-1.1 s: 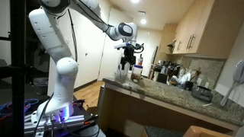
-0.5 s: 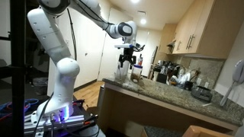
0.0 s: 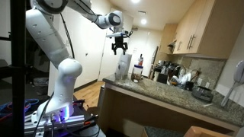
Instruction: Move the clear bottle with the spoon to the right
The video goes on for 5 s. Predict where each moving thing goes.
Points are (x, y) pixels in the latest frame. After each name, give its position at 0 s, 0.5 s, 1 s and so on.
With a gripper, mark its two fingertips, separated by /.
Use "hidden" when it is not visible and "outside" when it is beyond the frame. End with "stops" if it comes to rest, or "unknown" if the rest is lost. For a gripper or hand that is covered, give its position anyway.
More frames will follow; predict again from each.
gripper: (125, 55)/(116, 55) (124, 56)/(116, 55) (125, 56)/(118, 55) (125, 55)/(119, 53) (124, 55)/(119, 52) (122, 58)/(119, 55) (125, 62)/(123, 58) (125, 62)/(123, 59) (125, 68)/(123, 64) (125, 69)/(124, 65) (124, 68)/(124, 67)

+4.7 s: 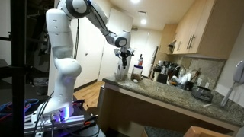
clear bottle with spoon: (121, 73) (120, 73) (119, 65) (120, 59) (132, 56) (140, 57) (146, 66) (150, 75) (149, 79) stops
gripper: (125, 69)/(124, 66) (124, 68)/(124, 67) (121, 62)/(121, 62) (121, 54)/(121, 54) (134, 52)/(134, 52) (142, 52)/(142, 52) (148, 61)/(148, 61) (150, 71)/(150, 71) (149, 76)/(149, 75) (148, 73)/(149, 72) (152, 63)/(153, 59)

